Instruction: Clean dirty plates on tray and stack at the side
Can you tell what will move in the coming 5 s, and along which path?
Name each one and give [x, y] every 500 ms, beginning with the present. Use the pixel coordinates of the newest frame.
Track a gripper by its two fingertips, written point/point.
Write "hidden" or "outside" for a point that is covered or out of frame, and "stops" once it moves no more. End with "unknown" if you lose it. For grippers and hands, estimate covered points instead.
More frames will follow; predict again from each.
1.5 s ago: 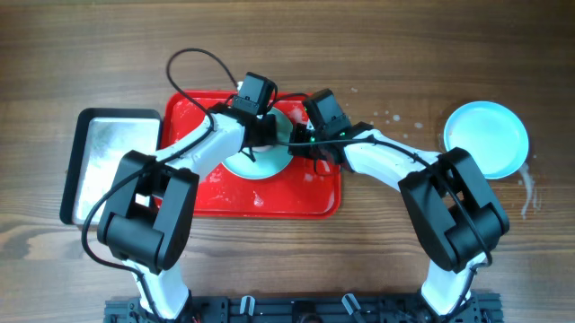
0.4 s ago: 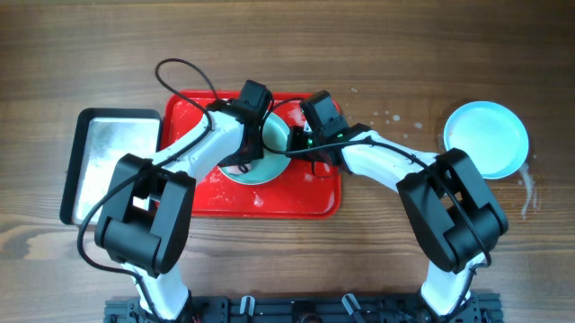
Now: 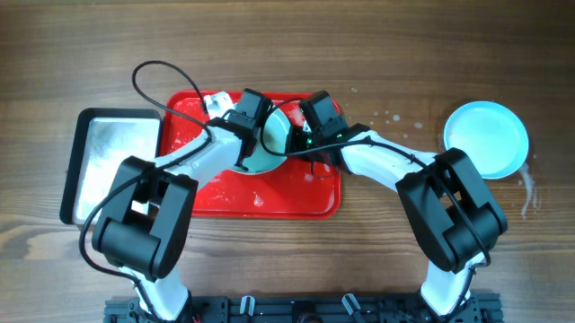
light teal plate: [257, 140] [256, 142] [255, 144] [252, 156] [252, 153] [252, 151] [251, 150] [251, 150] [251, 151] [249, 153] [246, 154]
pink sponge: hidden hidden hidden [249, 155] [267, 163] [264, 161] [256, 158] [246, 154] [261, 147] [252, 146] [231, 151]
robot's left gripper: [224, 137]/[224, 137] [277, 136]/[277, 136] [246, 127]/[246, 127] [251, 154]/[251, 154] [270, 164]/[270, 164] [261, 157]/[261, 157] [268, 157]/[268, 157] [245, 150]/[245, 150] [262, 155]/[262, 155] [255, 132]/[255, 132] [226, 150]/[226, 150]

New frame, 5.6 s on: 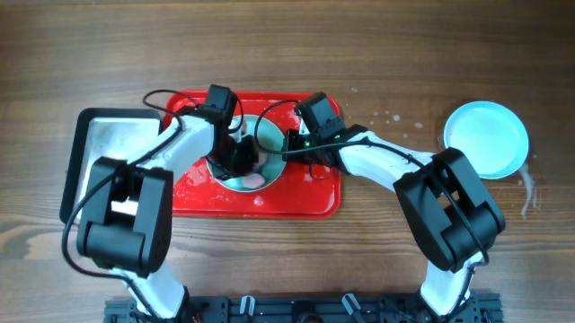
light teal plate: [247, 153] [252, 144] [257, 135] [259, 144] [254, 145] [253, 147] [251, 149] [254, 147] [274, 137] [366, 118] [440, 102]
pink sponge: [255, 170] hidden hidden hidden hidden hidden [246, 160] [215, 150] [201, 148] stops
robot's left gripper: [253, 174]/[253, 174] [216, 140]/[216, 140] [272, 125]/[272, 125] [280, 134]/[280, 134] [235, 133]/[235, 133] [246, 164]/[246, 164] [250, 175]/[250, 175] [206, 147]/[206, 147] [194, 143]/[194, 143] stops
robot's right gripper: [285, 151]/[285, 151] [284, 150]/[284, 150] [292, 143]/[292, 143] [293, 145]/[293, 145] [290, 146]/[290, 146] [289, 147]/[289, 147] [287, 149]/[287, 149] [287, 149]/[287, 149] [309, 146]/[309, 146] [432, 124]/[432, 125] [489, 127]/[490, 127]

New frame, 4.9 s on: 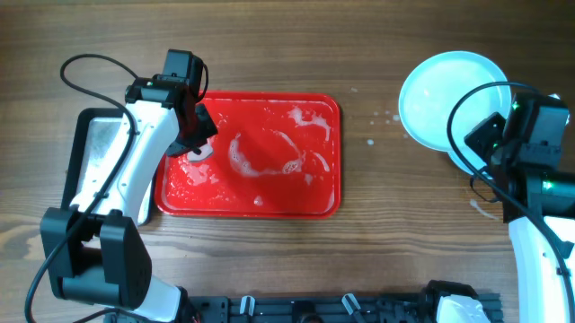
light teal plate: [455, 101] [379, 104] [304, 107] [293, 110] [291, 125] [328, 117] [431, 98] [484, 122] [489, 137] [488, 144] [488, 144]
pink sponge: [199, 146] [200, 144] [202, 142] [202, 141] [202, 139] [202, 139] [202, 139] [202, 139] [203, 138] [203, 137] [128, 153]
robot's left gripper: [194, 142]/[194, 142] [197, 136]/[198, 136] [198, 136]/[198, 136] [198, 136]/[198, 136] [198, 133]/[198, 133] [198, 133]/[198, 133] [198, 133]/[198, 133] [198, 133]/[198, 133] [199, 131]/[199, 131] [199, 131]/[199, 131] [123, 151]/[128, 146]
robot's right gripper: [493, 131]/[494, 131] [405, 107]/[405, 107] [316, 119]/[317, 119] [319, 121]/[320, 121] [319, 135]/[319, 135] [370, 120]/[371, 120] [468, 115]/[468, 115] [510, 163]/[511, 164] [504, 173]/[504, 173] [508, 107]/[528, 144] [369, 113]/[408, 125]

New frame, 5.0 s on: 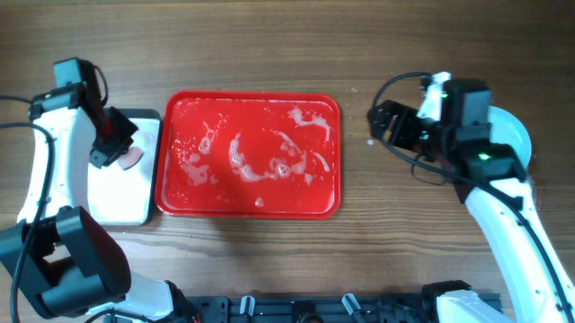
pink sponge: [128, 153] [118, 190] stops
robot's left gripper: [123, 151]/[128, 146] [96, 164]/[127, 129] [87, 181]/[121, 139] [85, 186]/[120, 144] [85, 186]/[120, 145] [85, 186]/[120, 145] [85, 186]/[120, 145] [82, 183]/[120, 144] [119, 161]/[158, 151] [138, 173]/[180, 165] [141, 175]/[183, 168]
robot's right gripper: [369, 113]/[408, 125] [359, 118]/[398, 127] [392, 139]/[438, 135] [403, 167]/[450, 161] [439, 137]/[488, 148] [419, 159]/[461, 164] stops

